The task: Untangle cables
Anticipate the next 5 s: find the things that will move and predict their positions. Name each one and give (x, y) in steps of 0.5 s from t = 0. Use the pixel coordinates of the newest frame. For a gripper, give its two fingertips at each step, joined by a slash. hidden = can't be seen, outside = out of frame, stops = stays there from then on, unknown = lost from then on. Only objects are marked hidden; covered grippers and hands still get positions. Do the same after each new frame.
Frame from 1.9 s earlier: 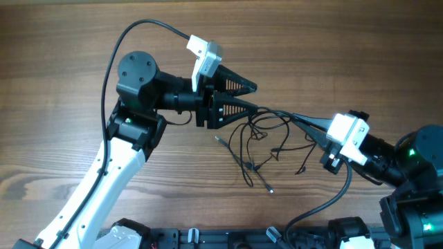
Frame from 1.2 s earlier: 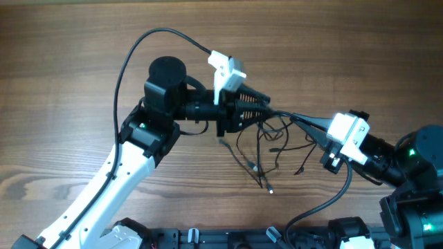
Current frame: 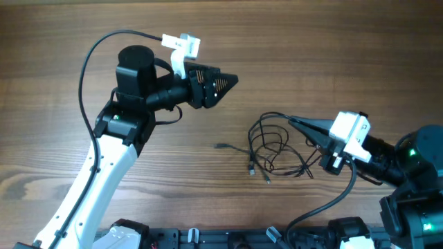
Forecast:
thin black cable: (285, 154) (285, 154) (284, 166) (258, 161) (237, 156) (230, 160) (228, 161) (249, 134) (270, 108) (302, 82) (420, 133)
thick black USB cable: (271, 138) (273, 133) (273, 138) (251, 107) (220, 72) (190, 53) (147, 68) (153, 93) (160, 118) (165, 138) (177, 143)
thin black cable with silver plugs: (263, 149) (262, 147) (271, 158) (240, 132) (206, 101) (186, 82) (141, 90) (143, 108) (145, 125) (147, 140) (159, 147)
robot's left gripper: (221, 70)/(237, 78) (250, 82)/(242, 129) (287, 103)/(275, 153) (248, 78)/(248, 78) (197, 25)/(197, 25) outside (126, 16)/(126, 16) (146, 69)/(146, 69) (149, 100)/(149, 100) (179, 109)/(179, 110) (198, 116)/(198, 116)
robot's right gripper: (290, 120)/(290, 119) (299, 106)/(299, 105) (295, 113)/(295, 113) (292, 111)/(312, 87) (262, 123)/(279, 104) (212, 148)/(225, 133) (203, 155)/(222, 141) (193, 164)/(211, 153) (208, 149)/(208, 149) (341, 65)/(342, 65) outside

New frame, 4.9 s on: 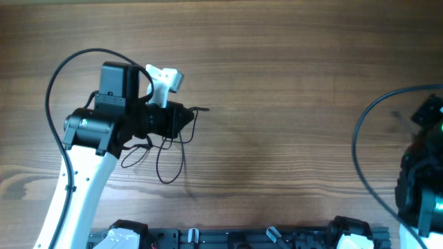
thin black cable: (419, 126) (421, 160) (388, 142) stops
thick black USB cable: (173, 140) (195, 158) (206, 173) (206, 166) (206, 166) (206, 166) (205, 167) (210, 163) (251, 134) (315, 94) (354, 82)
thin black cable with silver plugs: (151, 141) (194, 170) (195, 173) (194, 172) (194, 172) (194, 172) (194, 172) (194, 172) (208, 155) (228, 131) (228, 131)
robot's left gripper: (192, 115)/(193, 115) (224, 121)/(226, 122) (220, 117)/(239, 130) (175, 103)/(204, 103) (156, 102)/(192, 100) (145, 100)/(182, 97) stops
robot's right gripper: outside outside (398, 115)/(422, 142) (306, 109)/(330, 114) (256, 141)/(283, 146) (226, 177)/(254, 188) (219, 190)/(245, 201) (227, 194)/(227, 194) (277, 106)/(277, 106) (337, 9)/(337, 9) outside

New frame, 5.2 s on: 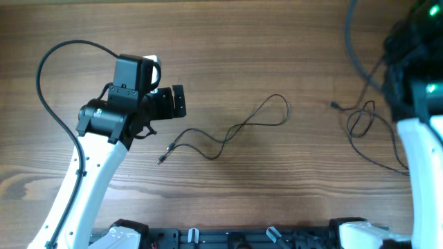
thick black USB cable: (368, 80) (383, 122) (382, 126) (384, 135) (385, 138) stops
thin black cable with silver plugs: (228, 131) (228, 131) (228, 131) (228, 131) (228, 131) (228, 131) (228, 131) (241, 118) (360, 65) hidden hidden
robot's right gripper: outside outside (419, 73)/(432, 104) (419, 97)/(441, 131) (307, 69)/(333, 93) (239, 107)/(261, 127) (237, 120)/(253, 134) (237, 121)/(237, 121) (382, 9)/(382, 9) (428, 41)/(432, 52) (392, 80)/(414, 109)

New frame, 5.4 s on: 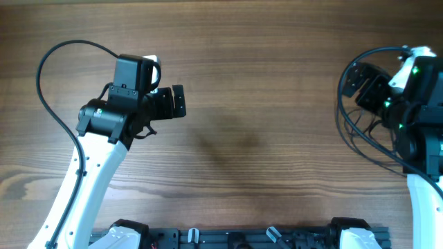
robot's left gripper: (145, 100)/(182, 97) (144, 100)/(182, 97) (144, 100)/(182, 97) (147, 74)/(184, 71) (127, 105)/(159, 106) (114, 137)/(140, 126) stops
robot's right gripper: (350, 71)/(386, 90) (334, 75)/(365, 95) (324, 79)/(354, 98) (324, 75)/(354, 94) (324, 75)/(354, 94) (324, 75)/(354, 94) (324, 75)/(354, 94) (323, 63)/(353, 81) (310, 72)/(346, 70) (308, 124)/(342, 121) (324, 126)/(364, 125)

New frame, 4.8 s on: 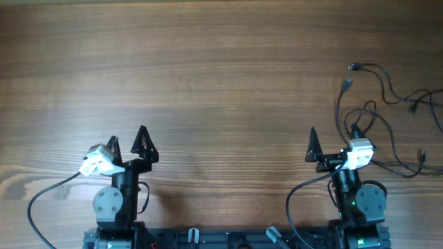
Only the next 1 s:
robot's right gripper: (313, 128)/(352, 124) (325, 126)/(365, 126) (325, 126)/(365, 126)

